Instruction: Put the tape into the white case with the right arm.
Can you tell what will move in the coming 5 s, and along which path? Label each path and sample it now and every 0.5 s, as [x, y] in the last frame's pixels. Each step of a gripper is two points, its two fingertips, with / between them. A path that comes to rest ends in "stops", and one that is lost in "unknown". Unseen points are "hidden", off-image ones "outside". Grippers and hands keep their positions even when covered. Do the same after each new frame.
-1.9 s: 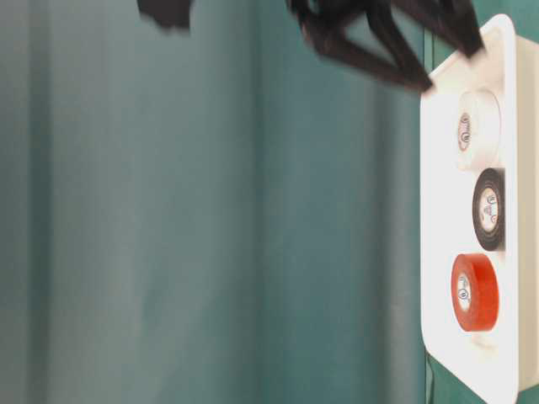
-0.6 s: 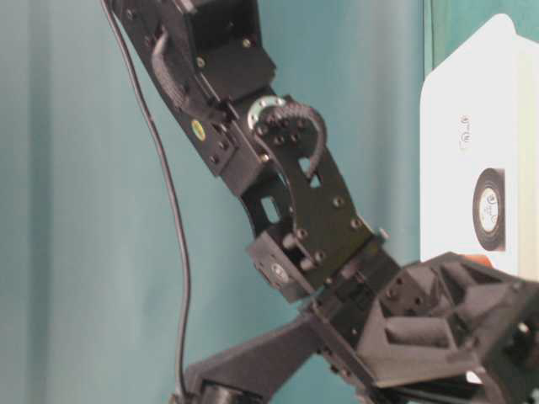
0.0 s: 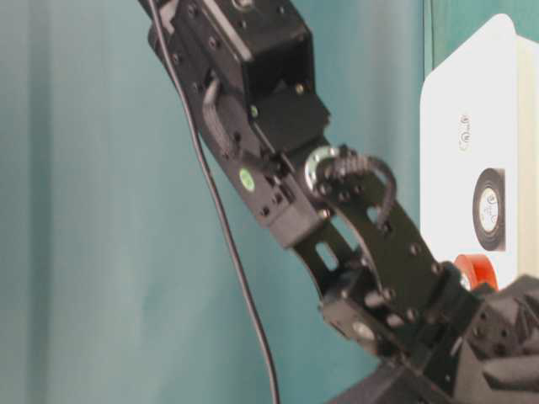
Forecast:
teal tape roll: hidden hidden hidden hidden hidden [491, 402] [453, 380] [446, 308] [454, 309] [502, 311] [505, 313]
robot's right gripper: outside outside outside outside outside outside [426, 375]/[422, 370] [422, 302]/[418, 298] [429, 302]/[425, 298] [440, 312]/[409, 283] [424, 220]/[396, 203]

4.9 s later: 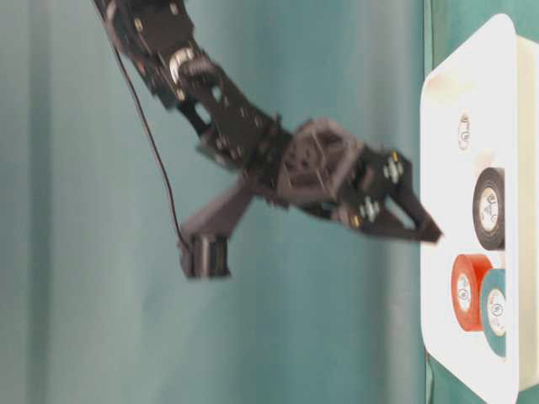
robot's right gripper: [428, 246]/[400, 226] [399, 99]/[376, 99] outside outside outside outside outside outside outside outside outside

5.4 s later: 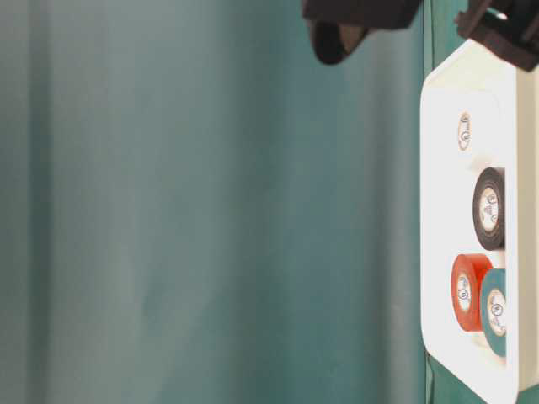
yellow tape roll: hidden hidden hidden hidden [509, 139] [457, 155] [454, 145] [481, 133] [508, 120] stops
robot's right gripper: outside outside outside outside [475, 159]/[468, 160] [424, 156]/[420, 155] [431, 135]/[427, 134] [425, 119]/[421, 118] [455, 105]/[421, 102] [442, 9]/[409, 19] outside

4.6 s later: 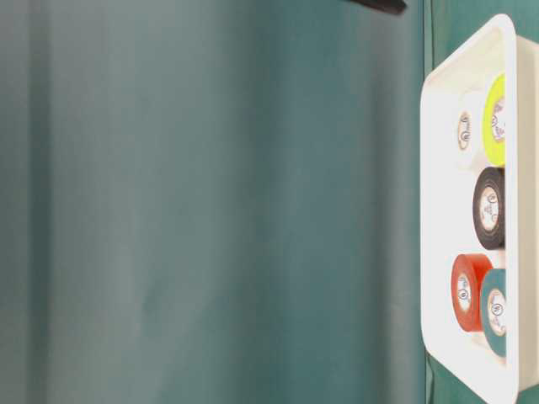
robot's right gripper: outside/[402, 3] outside outside outside outside outside/[495, 208] outside/[536, 345] outside outside outside outside

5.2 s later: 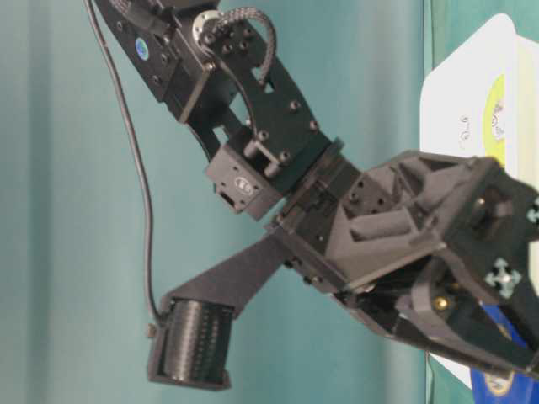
blue tape roll: [514, 360] [475, 330] [436, 299] [408, 274] [398, 241] [395, 231] [408, 221] [469, 210] stops
robot's right gripper: outside/[533, 373] [509, 358]/[500, 354] [445, 314]/[440, 310] [414, 293]/[411, 288] [404, 255]/[401, 251] [399, 236]/[396, 233] [399, 238]/[394, 232] [411, 244]/[392, 221] [403, 167]/[384, 151] [411, 56]/[391, 52] outside

